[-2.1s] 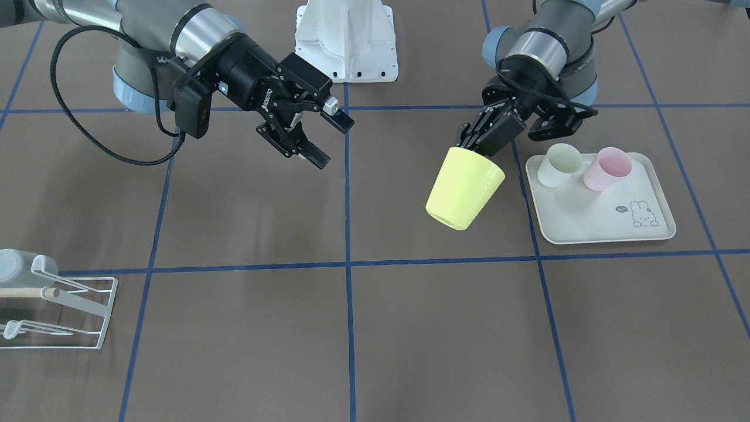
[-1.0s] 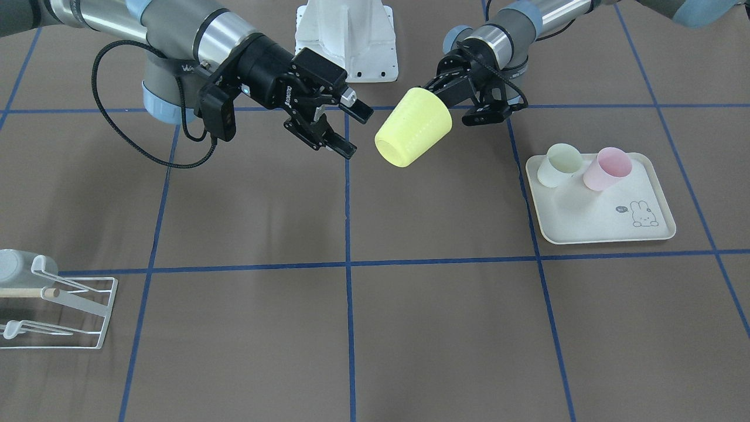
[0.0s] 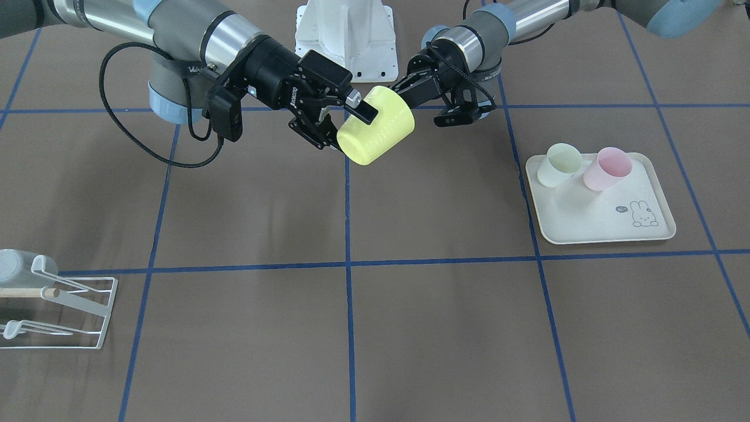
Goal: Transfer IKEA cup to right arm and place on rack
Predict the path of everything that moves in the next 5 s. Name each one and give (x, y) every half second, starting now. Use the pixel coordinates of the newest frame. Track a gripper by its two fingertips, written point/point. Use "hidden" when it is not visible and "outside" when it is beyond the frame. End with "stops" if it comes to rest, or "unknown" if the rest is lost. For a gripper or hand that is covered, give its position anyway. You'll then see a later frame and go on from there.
yellow cup: (376, 125) (366, 119) (352, 123) (337, 131) (311, 146) (214, 210) (118, 274) (68, 307) hidden hidden hidden
robot's left gripper: (366, 122)/(367, 121) (357, 115)/(358, 115) (356, 113)/(358, 112) (349, 109)/(377, 96) (371, 106)/(400, 86) (395, 133)/(401, 105) (455, 159)/(439, 142) (545, 149)/(518, 138) (629, 140)/(593, 132) (656, 136)/(617, 129) (658, 135)/(619, 128)
robot's right gripper: (374, 121)/(357, 153) (375, 124)/(359, 154) (376, 131)/(365, 152) (372, 133)/(361, 155) (318, 164)/(310, 186) (228, 232)/(217, 250) (145, 302)/(117, 312) (14, 350)/outside outside outside outside

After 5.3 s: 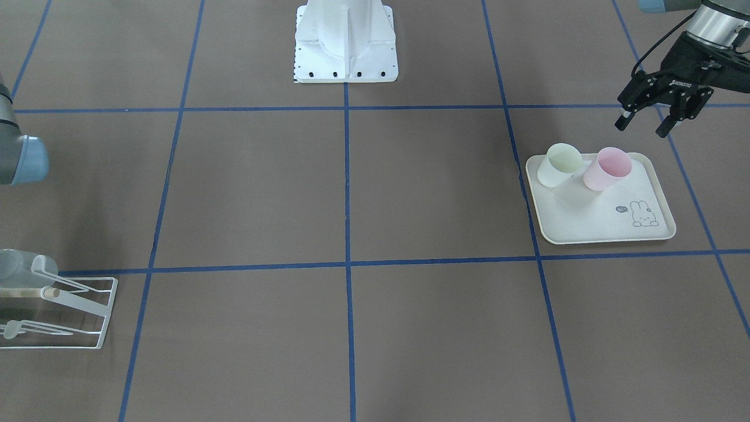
robot's left gripper: (658, 135)/(620, 129) (658, 136)/(620, 129) (657, 135)/(619, 129) (656, 135)/(618, 129) (655, 136)/(617, 130) (654, 137)/(616, 130) (653, 137)/(616, 130) (667, 140)/(625, 134) (660, 151)/(619, 144) (653, 164)/(614, 158) (648, 170)/(616, 165)
robot's right gripper: outside outside outside outside outside outside outside outside (10, 277)/outside (46, 265)/(3, 283) (57, 265)/(15, 282)

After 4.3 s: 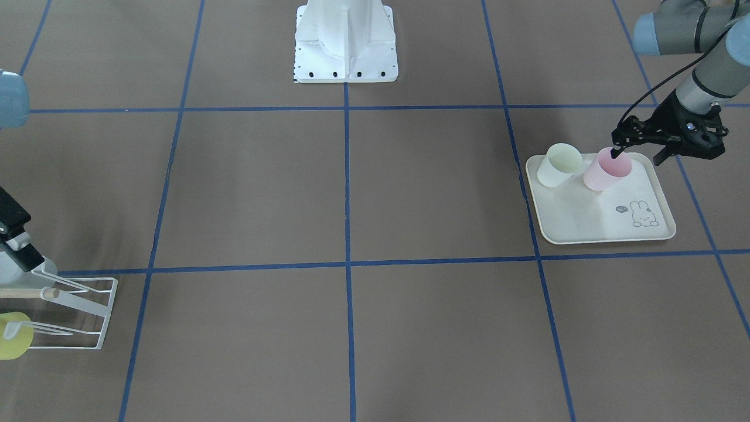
pink cup: (607, 169) (607, 169) (607, 169) (608, 169) (608, 169) (651, 189) (701, 212) (698, 230) (643, 230) (599, 200) (557, 173)
robot's left gripper: (654, 161)/(614, 154) (651, 168)/(615, 162) (646, 171)/(617, 167) (638, 172)/(619, 170) (628, 168)/(625, 167) (672, 169)/(671, 169) (742, 193)/(741, 193) (721, 213)/(721, 214) (635, 216)/(635, 216) (564, 194)/(564, 194) (543, 155)/(544, 156)
robot's right gripper: (33, 267)/outside (55, 265)/(13, 283) (60, 263)/(18, 281) (65, 262)/(23, 280) (68, 260)/(26, 279) (72, 255)/(31, 274) (112, 241)/(73, 262) (192, 222)/(158, 241) (305, 186)/(276, 205) (387, 137)/(357, 163) (414, 107)/(389, 140)

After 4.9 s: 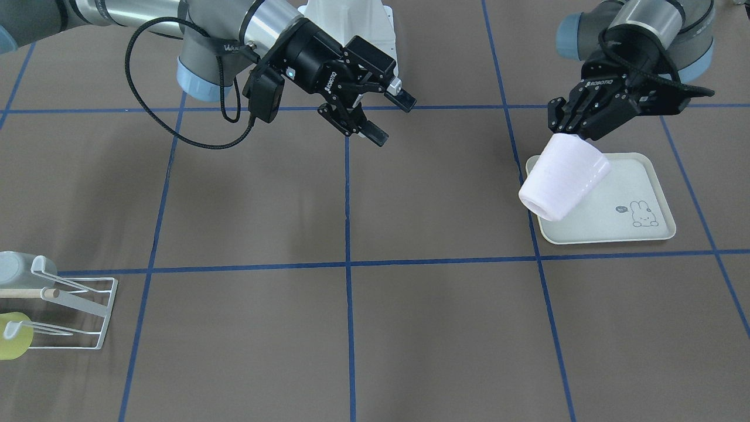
pink cup: (564, 177) (531, 159) (499, 140) (470, 125) (450, 116) (438, 110) (429, 105) (421, 100) stops
robot's left gripper: (549, 164)/(550, 165) (512, 139)/(513, 139) (485, 125)/(486, 125) (454, 115)/(455, 115) (438, 107)/(438, 107) (426, 102)/(427, 102) (415, 95)/(416, 95) (411, 92)/(412, 92) (407, 90)/(408, 90) (405, 89)/(409, 90) (395, 85)/(419, 84)
robot's right gripper: (411, 110)/(385, 142) (418, 96)/(396, 132) (417, 90)/(398, 127) (416, 97)/(395, 134) (417, 102)/(395, 138) (420, 103)/(398, 138) (425, 103)/(402, 137) (427, 104)/(404, 137) (429, 100)/(407, 134) (432, 102)/(412, 131) (430, 110)/(414, 133)

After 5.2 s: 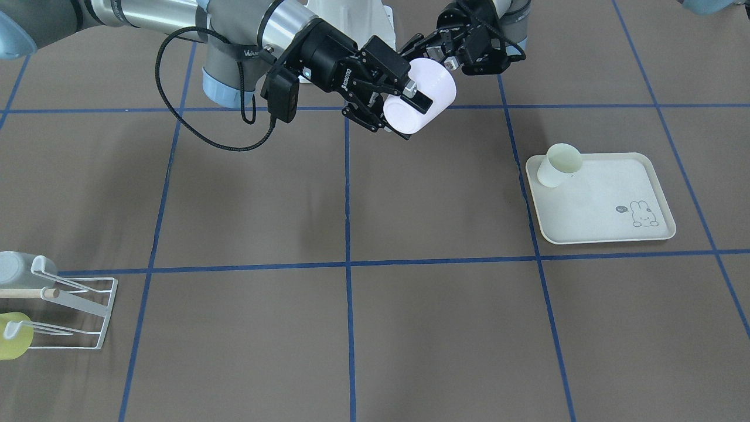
pink cup: (421, 96) (372, 127) (295, 168) (192, 219) (89, 245) (15, 231) (16, 237) (21, 243) (25, 252) (27, 258) (23, 259)
robot's left gripper: (394, 82)/(429, 80) (398, 83)/(433, 76) (431, 103)/(448, 87) (474, 124)/(470, 115) (523, 128)/(508, 123) (572, 125)/(550, 123) (603, 119)/(575, 117) stops
robot's right gripper: (428, 112)/(412, 135) (391, 137)/(376, 162) (301, 195)/(285, 215) (194, 244)/(174, 260) (86, 273)/(53, 285) outside (11, 255)/outside (29, 262)/outside (34, 274)/outside (41, 282)/outside (33, 284)/outside

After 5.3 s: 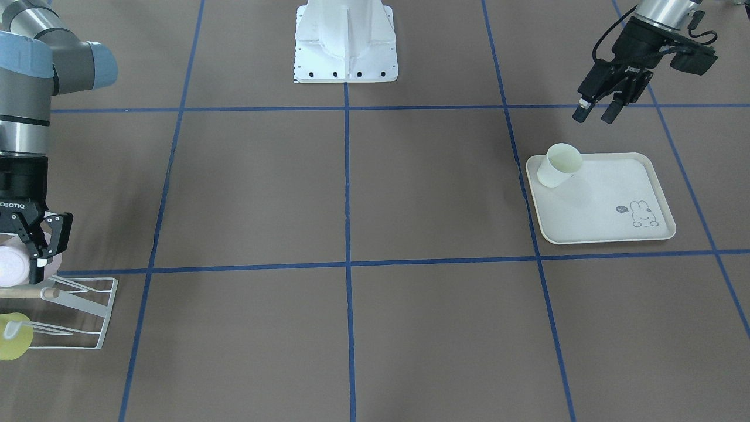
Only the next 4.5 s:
pink cup: (21, 260) (28, 253) (34, 246) (36, 244) (36, 244) (36, 244) (37, 249) (31, 254) (36, 258) (40, 263)
robot's right gripper: (31, 282)/outside (21, 268)/outside (39, 259)/outside (46, 263)/(0, 261) (46, 262)/outside (43, 260)/outside (44, 264)/outside (37, 270)/outside (42, 277)/outside (48, 281)/(2, 277)

